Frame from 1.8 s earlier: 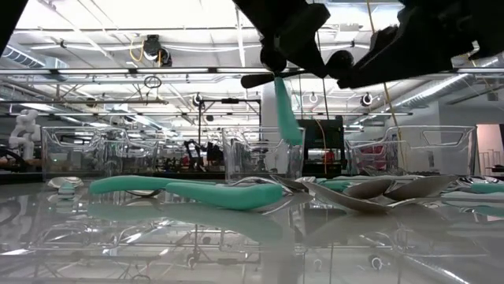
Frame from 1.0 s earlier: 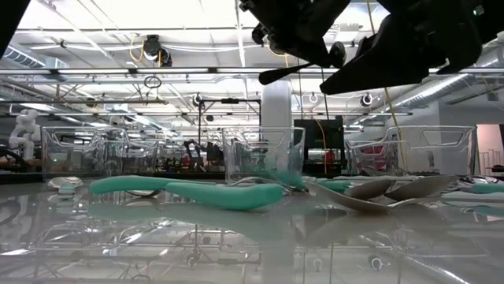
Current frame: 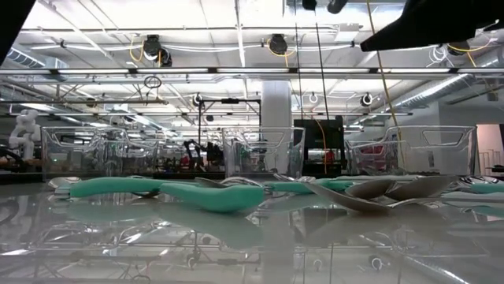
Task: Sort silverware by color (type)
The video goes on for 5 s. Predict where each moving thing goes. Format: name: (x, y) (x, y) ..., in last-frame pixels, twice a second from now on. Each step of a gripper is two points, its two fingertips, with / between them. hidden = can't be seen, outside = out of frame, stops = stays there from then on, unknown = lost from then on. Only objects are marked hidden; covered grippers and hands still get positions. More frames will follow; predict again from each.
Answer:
black spoon: (345, 1) hidden hidden hidden hidden hidden hidden (374, 33) (373, 32) (373, 33) hidden
robot's left gripper: outside outside outside outside outside outside outside outside (373, 12)/outside (377, 3)/(378, 3) outside
robot's right gripper: (367, 46)/(362, 49) outside outside outside outside outside (360, 40)/(360, 40) (362, 59)/(362, 59) (361, 57)/(361, 57) (363, 59)/(363, 60) (404, 17)/(395, 27)

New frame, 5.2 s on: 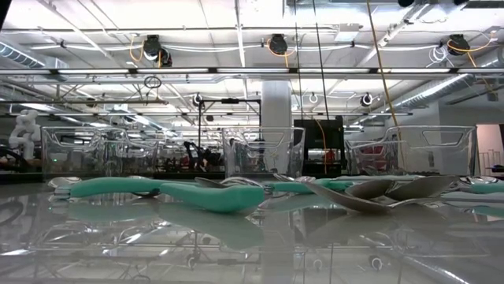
black spoon: hidden hidden hidden hidden (352, 39) (371, 81) (388, 116) (398, 135) (402, 140) (400, 156) (382, 171)
robot's left gripper: outside outside outside (277, 47)/(285, 45) (272, 49)/(280, 48) (273, 48)/(280, 47) (276, 46)/(284, 44) stops
robot's right gripper: outside outside outside (362, 5)/(362, 6) (374, 57)/(374, 57) (401, 92)/(401, 91) (420, 119)/(420, 119) (431, 134)/(431, 134) (432, 134)/(432, 134) (429, 135)/(431, 131) (424, 122)/(428, 113)

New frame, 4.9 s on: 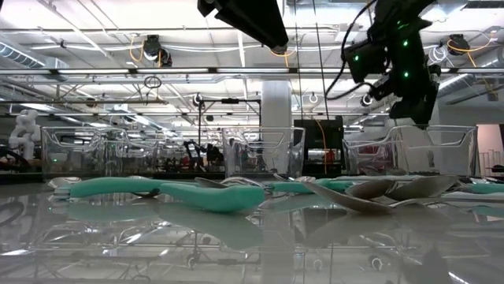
gray-handled spoon: (358, 179) (358, 179) (358, 179) (358, 179) (358, 179) (360, 178) (360, 163) (334, 114) (307, 79) (287, 49) (277, 57)
robot's left gripper: (276, 44)/(285, 42) (276, 49)/(284, 47) (268, 55)/(275, 53) (265, 58)/(272, 57) (268, 57)/(274, 55) (269, 56)/(276, 54) (275, 50)/(282, 48) (271, 46)/(280, 44) (259, 54)/(268, 54) (255, 57)/(264, 57) (256, 57)/(265, 57)
robot's right gripper: (426, 126)/(429, 118) (392, 93)/(398, 93) (375, 74)/(370, 77) (391, 149)/(381, 144) (381, 188)/(372, 179) (380, 192)/(378, 190) (379, 173)/(377, 171) (345, 125)/(346, 125) (307, 83)/(308, 84) (287, 59)/(289, 61) (274, 61)/(276, 63)

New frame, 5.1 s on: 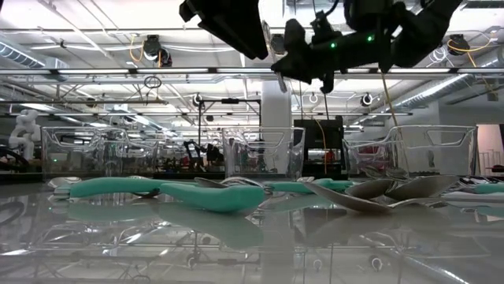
gray-handled spoon: (275, 60) (276, 85) (265, 112) (270, 134) (269, 150) (262, 171) (260, 174) stops
robot's left gripper: (256, 57)/(265, 57) (259, 64)/(267, 65) (259, 69)/(267, 70) (258, 69)/(266, 70) (258, 69)/(267, 70) (258, 63)/(266, 64) (255, 54)/(263, 55) (254, 50)/(263, 49) (254, 86)/(265, 84) (265, 113)/(277, 112) (265, 153)/(275, 154)
robot's right gripper: (273, 69)/(275, 71) (272, 94)/(274, 95) (264, 120)/(267, 121) (269, 132)/(273, 133) (273, 140)/(276, 141) (269, 138)/(279, 140) (278, 82)/(288, 84) (353, 94)/(352, 97) (390, 87)/(373, 96) (431, 101)/(399, 107) (451, 111)/(414, 113)

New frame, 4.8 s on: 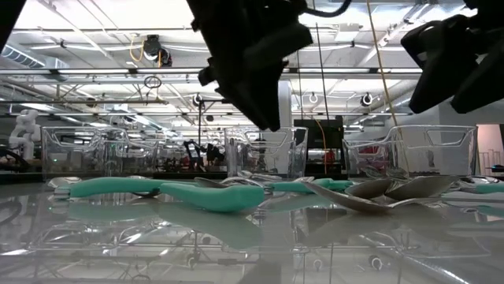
gray-handled spoon: (258, 185) (258, 185) (258, 185) (262, 185) (262, 176) (295, 84) (291, 53) (282, 56) (284, 97) (272, 129) (266, 145)
robot's left gripper: (266, 127)/(276, 128) (261, 178)/(270, 181) (258, 190)/(267, 193) (261, 193)/(266, 195) (261, 186)/(262, 186) (304, 89)/(304, 88) (301, 33)/(302, 33) (280, 62)/(281, 62) (285, 99)/(286, 99) (272, 129)/(273, 129) (268, 148)/(270, 148)
robot's right gripper: (451, 108)/(413, 111) (452, 113)/(415, 114) (452, 113)/(415, 114) (452, 113)/(414, 114) (454, 117)/(413, 113) (464, 146)/(422, 134) (461, 143)/(420, 129) (463, 122)/(426, 113) outside/(470, 113) outside/(483, 109) outside/(480, 108)

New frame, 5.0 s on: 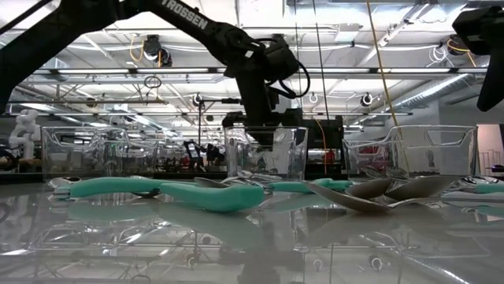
gray-handled spoon: (266, 145) (267, 152) (267, 166) (266, 173) stops
robot's left gripper: (268, 148)/(270, 148) (268, 152)/(270, 152) (266, 153)/(274, 152) (269, 133)/(278, 134) (260, 99)/(268, 103) (277, 45)/(288, 47) (275, 3)/outside outside (253, 6)/outside (261, 16)/(276, 9) (261, 16)/(276, 9)
robot's right gripper: outside/(480, 108) outside/(469, 103) outside/(469, 103) outside/(469, 103) outside/(474, 114) outside outside outside outside outside outside

